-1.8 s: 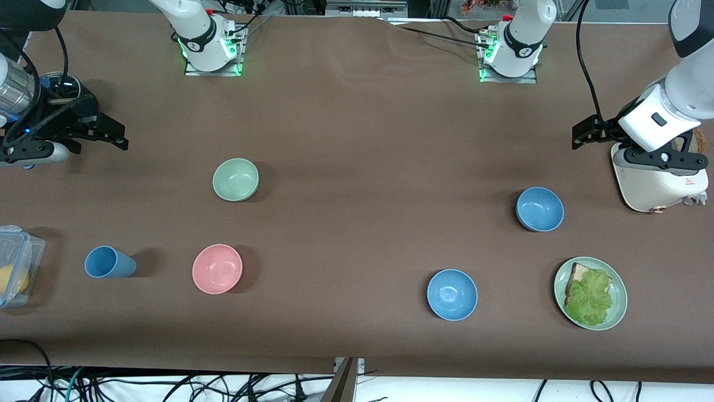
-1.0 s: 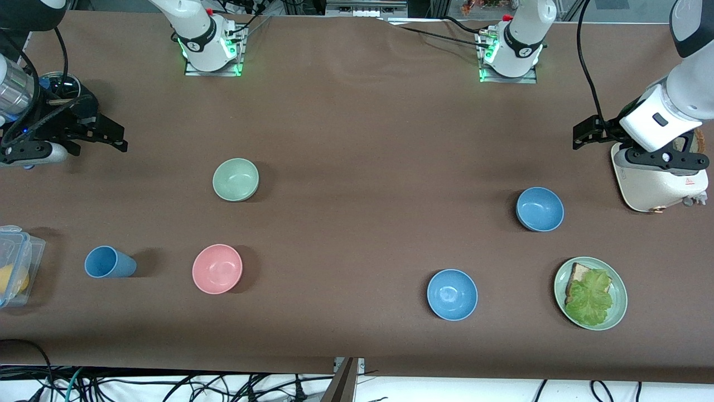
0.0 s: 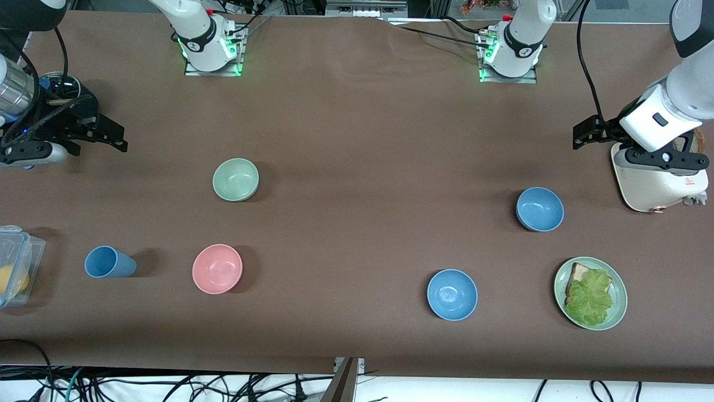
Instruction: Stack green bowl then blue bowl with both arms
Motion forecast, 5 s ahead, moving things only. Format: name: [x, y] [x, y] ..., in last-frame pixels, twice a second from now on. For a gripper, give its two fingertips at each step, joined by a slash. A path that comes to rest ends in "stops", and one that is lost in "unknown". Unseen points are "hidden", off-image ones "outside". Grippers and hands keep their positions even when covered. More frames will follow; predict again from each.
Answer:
green bowl: [235, 180] [235, 180] [235, 180] [235, 180] [235, 180] [235, 180] [235, 180] [235, 180] [235, 180] [237, 180] [251, 179]
robot's left gripper: [576, 145]/[618, 149] [576, 145]/[618, 149] [576, 145]/[619, 149] [576, 145]/[619, 149] [577, 145]/[619, 149] [577, 143]/[619, 147] [576, 137]/[617, 142] [559, 137]/[600, 143] [553, 135]/[594, 142] [557, 138]/[598, 145] [581, 137]/[622, 141]
robot's right gripper: [82, 152]/[124, 148] [82, 152]/[124, 148] [82, 152]/[124, 148] [81, 152]/[124, 148] [81, 152]/[124, 148] [89, 162]/[130, 159] [118, 179]/[155, 176] [155, 182]/[188, 179] [187, 183]/[216, 180] [204, 184]/[227, 181] [223, 184]/[225, 183]

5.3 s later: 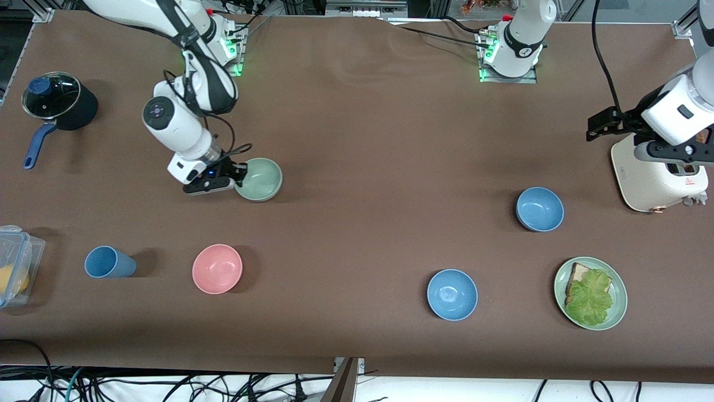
green bowl: [259, 179] [350, 167] [377, 175] stops
blue bowl: [540, 209] [540, 209] [540, 209] [540, 209] [540, 209] [540, 209] [540, 209] [540, 209] [540, 208] [536, 206] [518, 202]
robot's left gripper: [587, 137]/[630, 141] [556, 147]/[598, 153] [556, 148]/[599, 153] [557, 148]/[599, 152] [560, 164]/[600, 167] [565, 205]/[599, 207] [554, 207]/[585, 211] [543, 207]/[571, 211] [551, 211]/[560, 212] [556, 210]/[558, 210] [538, 207]/[540, 207]
robot's right gripper: [240, 185]/[242, 185] [326, 172]/[327, 172] [356, 177]/[357, 177] [355, 181]/[364, 181] [311, 190]/[341, 195] [238, 198]/[271, 204] [162, 176]/[198, 180] [119, 154]/[156, 155] [103, 154]/[141, 154] [100, 154]/[139, 154] [90, 154]/[130, 155]

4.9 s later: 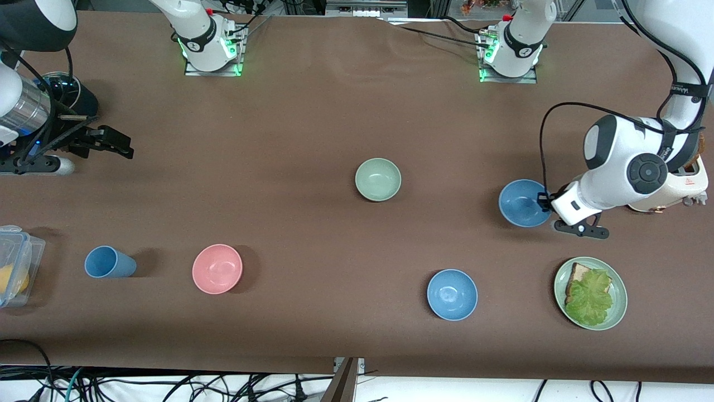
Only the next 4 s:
blue bowl: [524, 203] [473, 193] [422, 183] [380, 176] stops
robot's left gripper: [544, 207]/[546, 208] [479, 195]/[481, 195] [414, 178]/[416, 178] [399, 175]/[400, 175] [391, 177]/[405, 176] [410, 181]/[442, 178] [485, 165]/[524, 164] [566, 156]/[608, 158] [579, 147]/[622, 149]

